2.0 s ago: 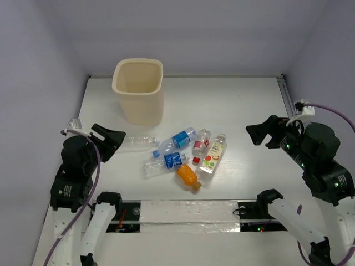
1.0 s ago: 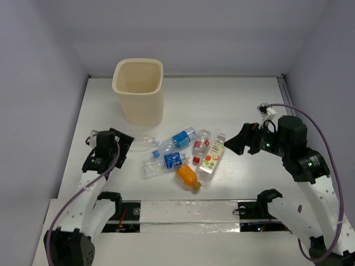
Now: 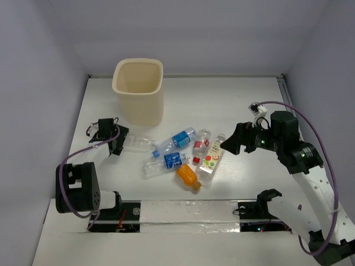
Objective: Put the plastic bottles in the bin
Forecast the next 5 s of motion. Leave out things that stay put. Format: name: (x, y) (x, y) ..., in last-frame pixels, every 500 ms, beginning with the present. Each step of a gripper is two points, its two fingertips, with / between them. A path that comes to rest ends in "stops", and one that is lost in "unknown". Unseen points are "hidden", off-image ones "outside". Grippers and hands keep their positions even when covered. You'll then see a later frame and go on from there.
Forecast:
clear unlabeled bottle: (136, 142) (125, 132) (112, 93) (134, 60) (140, 69) (141, 84) (141, 84) (136, 90) (133, 95) stops
blue-capped bottle with blue label: (176, 142) (176, 142) (176, 142) (176, 142) (176, 142) (176, 142) (173, 140) (175, 124) (177, 57) (163, 63) (150, 82)
robot's left gripper: (121, 146)/(126, 132) (108, 130)/(114, 120) (94, 90)/(101, 80) (111, 41)/(123, 33) (116, 47)/(138, 38) (125, 76)/(146, 70) (136, 130)/(154, 127) (140, 145)/(158, 142) (134, 141)/(152, 138) (139, 146)/(156, 143) (144, 146)/(162, 144)
robot's right gripper: (220, 145)/(232, 141) (200, 157)/(207, 153) (189, 146)/(201, 142) (186, 139)/(199, 138) (180, 138)/(196, 140) (173, 132)/(189, 138) (171, 131)/(186, 138) (174, 115)/(185, 121) (183, 38)/(195, 46) (164, 48)/(177, 52) (143, 57)/(164, 57)

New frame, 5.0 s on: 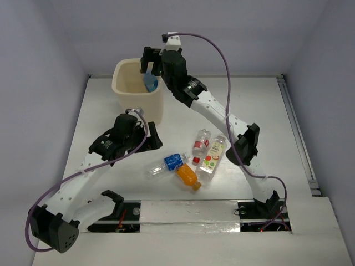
blue-capped bottle with blue label: (150, 83) (138, 90) stops
white-capped bottle with blue label: (167, 165) (167, 165) (167, 165) (166, 165) (159, 166) (159, 157) (163, 138) (148, 82) (137, 56) (137, 60) (141, 76)
large bottle with fruit label: (212, 158) (212, 158) (212, 158) (212, 158) (212, 158) (214, 158) (215, 159) (215, 159) (217, 160) (218, 152) (208, 97)
robot's left gripper: (144, 146)/(162, 144) (154, 147)/(169, 149) (162, 152)/(177, 158) (163, 154)/(179, 160) (160, 156)/(173, 162) (159, 153)/(170, 157) (166, 126)/(178, 129) (146, 61)/(160, 59) (127, 40)/(141, 35) (126, 45)/(141, 40) (127, 50)/(146, 44)
robot's right gripper: (143, 57)/(164, 57) (198, 92)/(202, 93) (210, 144)/(226, 150) (208, 154)/(226, 159) (205, 152)/(223, 155) (208, 151)/(223, 154) (214, 155)/(233, 158) (208, 147)/(227, 150) (206, 153)/(224, 155) (209, 153)/(225, 154) (206, 101)/(223, 103)

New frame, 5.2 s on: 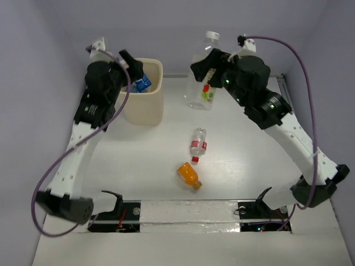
large bottle with fruit label: (204, 74) (154, 43) (144, 66) (137, 80) stops
small orange bottle: (189, 176) (189, 176) (189, 176) (189, 176) (189, 176) (189, 176) (188, 176) (184, 176) (164, 113) (159, 93) (153, 74)
red-capped bottle with red label: (198, 145) (198, 145) (198, 145) (198, 145) (198, 145) (198, 145) (198, 145) (198, 145) (198, 139) (199, 116) (198, 91)
robot's left gripper: (124, 68)/(140, 62) (134, 135)/(144, 130) (134, 155)/(149, 147) (142, 162)/(158, 155) (168, 182)/(186, 177) (173, 177)/(191, 169) (179, 171)/(190, 166) (173, 170)/(184, 165) (136, 84)/(148, 76) (124, 55)/(137, 48) (127, 61)/(148, 53)
robot's right gripper: (192, 65)/(209, 68) (146, 33)/(161, 37) (132, 58)/(150, 57) (143, 41)/(160, 39) (195, 124)/(204, 124) (198, 143)/(216, 144) (201, 142)/(217, 145) (192, 138)/(209, 139) (192, 137)/(205, 138) (196, 124)/(208, 126) (190, 76)/(202, 79)

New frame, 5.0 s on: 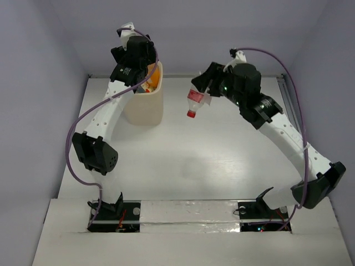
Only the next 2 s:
red-capped bottle with red label: (199, 95) (173, 87) (146, 82) (143, 81) (143, 82)
robot's left gripper: (127, 62)/(148, 53) (113, 70)/(135, 58) (110, 98)/(132, 87) (107, 91)/(129, 80) (110, 95)/(130, 85)
robot's right gripper: (192, 80)/(203, 82) (150, 44)/(162, 46) (136, 74)/(152, 68) (135, 57)/(157, 51) (231, 104)/(231, 104)

